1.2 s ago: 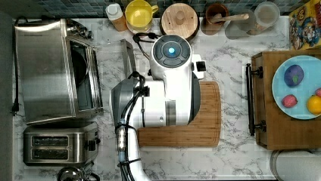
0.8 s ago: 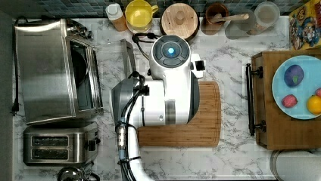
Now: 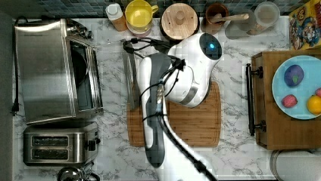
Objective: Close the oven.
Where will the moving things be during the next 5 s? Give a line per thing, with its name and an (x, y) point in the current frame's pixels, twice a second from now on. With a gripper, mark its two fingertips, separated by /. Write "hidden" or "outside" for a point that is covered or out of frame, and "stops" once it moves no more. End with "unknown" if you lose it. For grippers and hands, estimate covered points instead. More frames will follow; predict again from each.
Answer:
glass toaster oven door: (117, 77) (117, 77) (117, 77) (117, 77) (117, 77) (117, 77) (117, 77) (117, 77) (115, 76) (109, 76) (94, 77)
gripper: (150, 76)/(146, 75) (148, 73)/(145, 73) (150, 70)/(147, 70) (147, 73)/(143, 73) (140, 74)/(137, 74) (139, 76)/(136, 76) (139, 76)/(135, 76) (138, 76)/(135, 76) (136, 75)/(132, 75) (122, 73)/(118, 74) (101, 69)/(97, 71)

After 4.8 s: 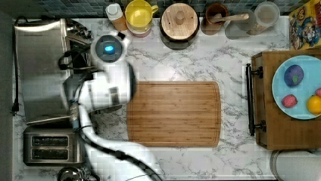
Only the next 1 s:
glass toaster oven door: (104, 76) (84, 78) (82, 78)
gripper: (111, 69)/(107, 70) (83, 72)/(79, 74) (76, 74)/(72, 75)

